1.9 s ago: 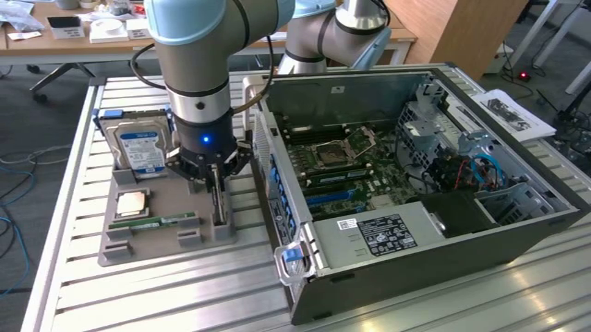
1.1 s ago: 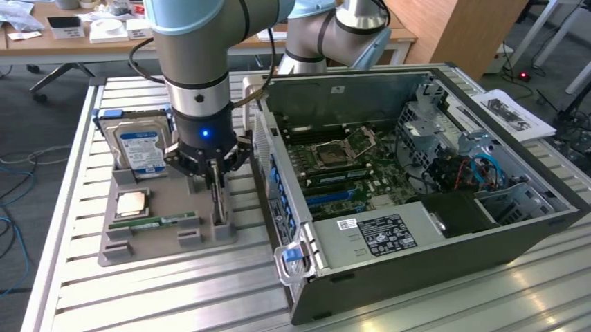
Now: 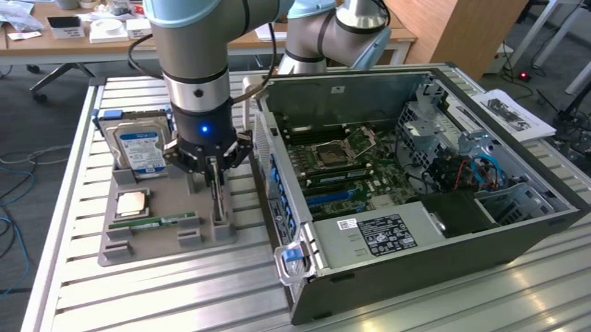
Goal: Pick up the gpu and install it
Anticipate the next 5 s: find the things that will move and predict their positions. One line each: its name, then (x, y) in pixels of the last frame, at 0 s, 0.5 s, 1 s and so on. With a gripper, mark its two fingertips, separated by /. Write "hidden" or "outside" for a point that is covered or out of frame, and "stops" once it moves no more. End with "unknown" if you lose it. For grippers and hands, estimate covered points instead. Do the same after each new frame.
graphics card: (216, 187) (216, 184) (215, 181) (214, 175) (213, 169) (213, 163) (211, 157) (211, 151) (210, 145) (210, 140) (209, 134)
gripper: (220, 183)/(210, 184) (220, 180)/(209, 181) (219, 176)/(209, 177) (219, 170)/(208, 172) (218, 164)/(207, 165) (217, 158)/(206, 159) (217, 152)/(205, 153) (216, 146)/(204, 147) (215, 140)/(203, 141) (215, 135)/(203, 136) (214, 129)/(202, 130)

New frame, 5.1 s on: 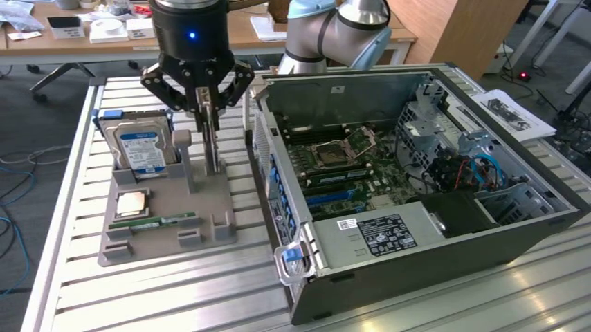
graphics card: (209, 133) (208, 124) (206, 115) (205, 107) (204, 103) (204, 101) (205, 100) (211, 100) (216, 100) (222, 99) (227, 99)
gripper: (214, 128)/(202, 129) (213, 120)/(200, 121) (212, 111)/(199, 112) (211, 102)/(198, 103) (211, 99)/(197, 100) (211, 99)/(197, 100) (211, 96)/(197, 97) (211, 96)/(197, 97) (214, 96)/(201, 97) (221, 95)/(208, 96) (231, 95)/(218, 96)

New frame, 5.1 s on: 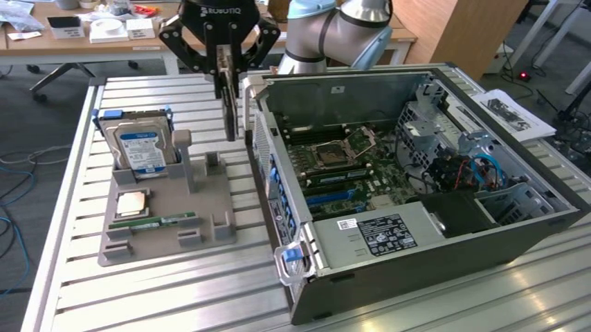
graphics card: (228, 99) (242, 98) (256, 97) (274, 95) (289, 94) (304, 93) (319, 91) (334, 90) (347, 89) (360, 88) (373, 86)
gripper: (233, 94)/(220, 95) (245, 93)/(232, 94) (260, 92)/(247, 93) (276, 90)/(263, 91) (291, 89)/(279, 90) (306, 88)/(294, 88) (320, 86)/(309, 87) (335, 85)/(324, 86) (348, 84)/(338, 85) (362, 83)/(351, 83) (375, 81)/(364, 82)

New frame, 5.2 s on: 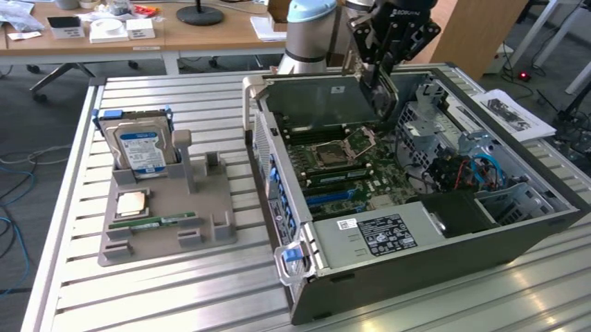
graphics card: (378, 86) (389, 85) (400, 84) (408, 83) (416, 83) stops
gripper: (380, 81)/(370, 82) (392, 80)/(382, 81) (404, 79)/(395, 80) (414, 78)/(405, 79) (421, 78)/(412, 78) stops

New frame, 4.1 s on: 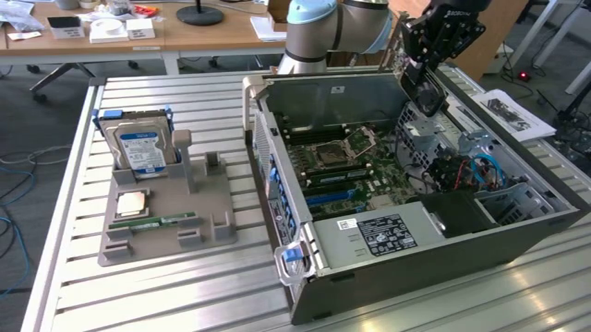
graphics card: (418, 83) (417, 83) (415, 82) (413, 82) (411, 82) (410, 82) (408, 81) (406, 81) stops

